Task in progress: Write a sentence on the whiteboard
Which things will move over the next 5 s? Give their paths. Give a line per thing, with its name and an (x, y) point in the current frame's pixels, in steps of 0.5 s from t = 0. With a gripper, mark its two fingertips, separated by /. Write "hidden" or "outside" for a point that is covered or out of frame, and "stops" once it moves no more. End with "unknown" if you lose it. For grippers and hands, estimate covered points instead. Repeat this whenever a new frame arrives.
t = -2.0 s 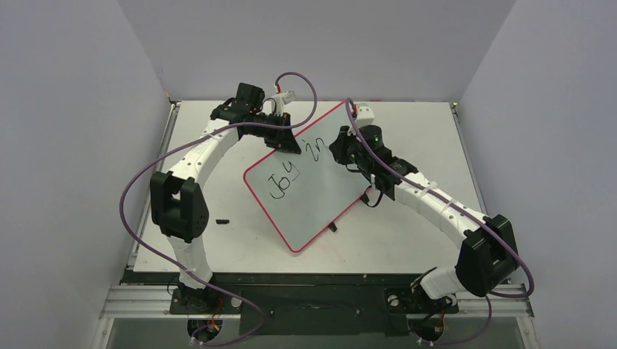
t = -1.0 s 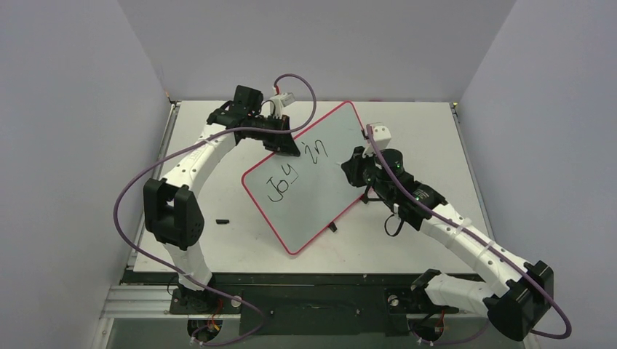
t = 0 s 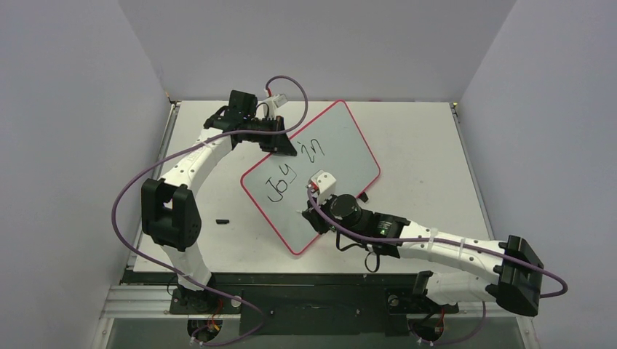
marker pen: (306, 214) (299, 216) (294, 214) (292, 216) (294, 221) (294, 215) (292, 213) (298, 216) (307, 211) (303, 203) (300, 205)
robot's right gripper: (304, 213)/(306, 210) (294, 216)/(297, 214) (290, 214)/(293, 212) (287, 217)/(290, 214) (293, 222)/(295, 220) (293, 213)/(296, 211) (291, 211)/(294, 209) (298, 216)/(300, 214) (306, 207)/(308, 205) (301, 203)/(304, 201) (297, 203)/(300, 201)

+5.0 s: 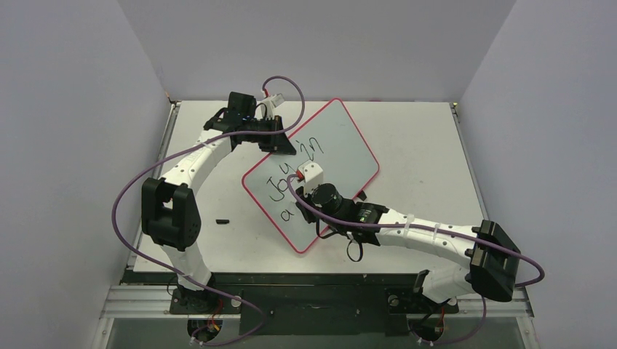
marker pen: (300, 204) (300, 209) (302, 214) (307, 211) (312, 207) (313, 198) (306, 195) (302, 196) (305, 201) (310, 206) (307, 200)
robot's right gripper: (297, 203)/(300, 201) (295, 206)/(298, 204) (301, 212)/(303, 210) (305, 209)/(308, 207) (309, 206)/(312, 204) (314, 195)/(317, 193) (303, 195)/(306, 193) (298, 193)/(301, 191) (308, 204)/(311, 202) (309, 204)/(312, 202) (304, 197)/(307, 195)

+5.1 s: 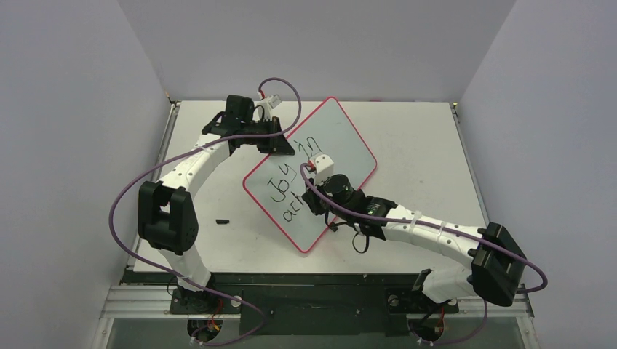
marker pen: (306, 199) (308, 197) (315, 202) (319, 201) (317, 194) (312, 191) (309, 189) (309, 187) stops
robot's right gripper: (304, 196)/(307, 194) (306, 194)/(308, 192) (312, 201)/(315, 199) (319, 202)/(322, 200) (315, 190)/(319, 189) (309, 188)/(312, 187) (308, 189)/(311, 188) (317, 201)/(320, 200) (314, 191)/(317, 190) (301, 185)/(304, 184) (303, 185)/(306, 184)

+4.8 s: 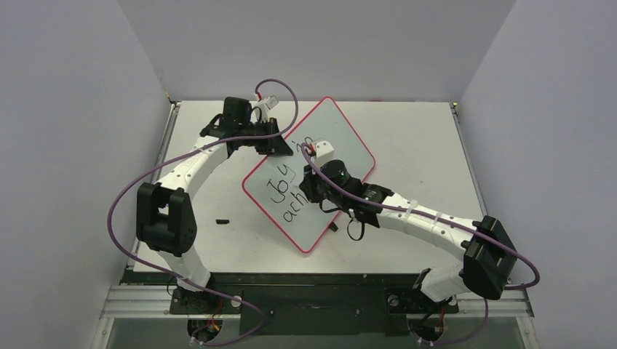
marker pen: (304, 186) (309, 184) (315, 183) (316, 187) (315, 189) (318, 183) (317, 181) (315, 186) (317, 193) (322, 190) (323, 187)
robot's right gripper: (302, 185)/(304, 184) (307, 183)/(310, 182) (313, 178)/(316, 177) (314, 187)/(317, 185) (313, 189)/(316, 188) (316, 181)/(319, 180) (314, 180)/(317, 179) (311, 184)/(314, 183) (316, 193)/(319, 192) (320, 189)/(323, 188) (321, 185)/(325, 184)

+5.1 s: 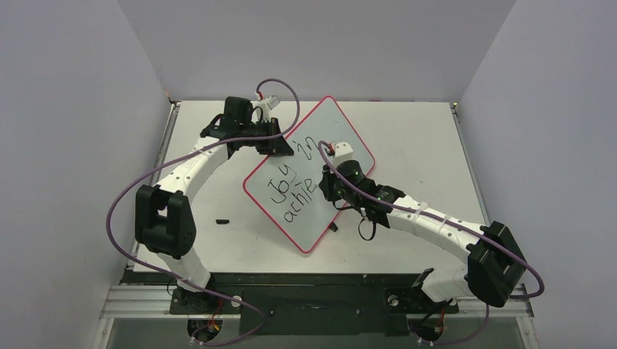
marker pen: (323, 186) (321, 179) (320, 178) (324, 182) (328, 182) (325, 173) (326, 168) (341, 176) (336, 177) (332, 176) (331, 174)
robot's right gripper: (321, 185)/(324, 184) (319, 177)/(322, 176) (317, 176)/(320, 175) (326, 183)/(329, 182) (325, 180)/(328, 179) (321, 168)/(324, 167) (325, 166)/(328, 166) (340, 174)/(343, 174) (333, 175)/(336, 174) (330, 177)/(332, 176) (329, 171)/(331, 171)

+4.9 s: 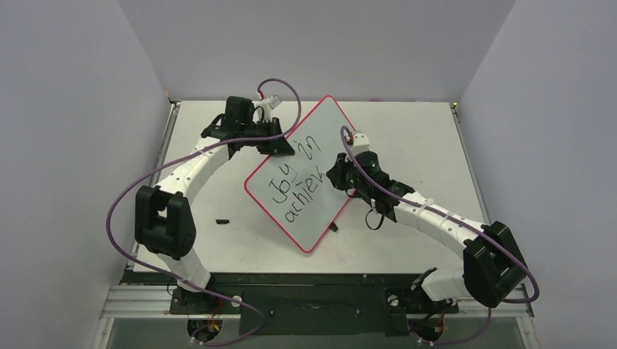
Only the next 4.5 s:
marker pen: (331, 174) (332, 168) (329, 169) (331, 176) (333, 172) (334, 169) (334, 163) (334, 163) (337, 168) (334, 160)
robot's right gripper: (328, 173)/(331, 173) (329, 166)/(332, 166) (326, 167)/(329, 167) (329, 176)/(332, 176) (331, 173)/(334, 172) (333, 168)/(336, 168) (332, 161)/(335, 161) (332, 162)/(335, 162) (335, 167)/(338, 167) (331, 158)/(334, 158)

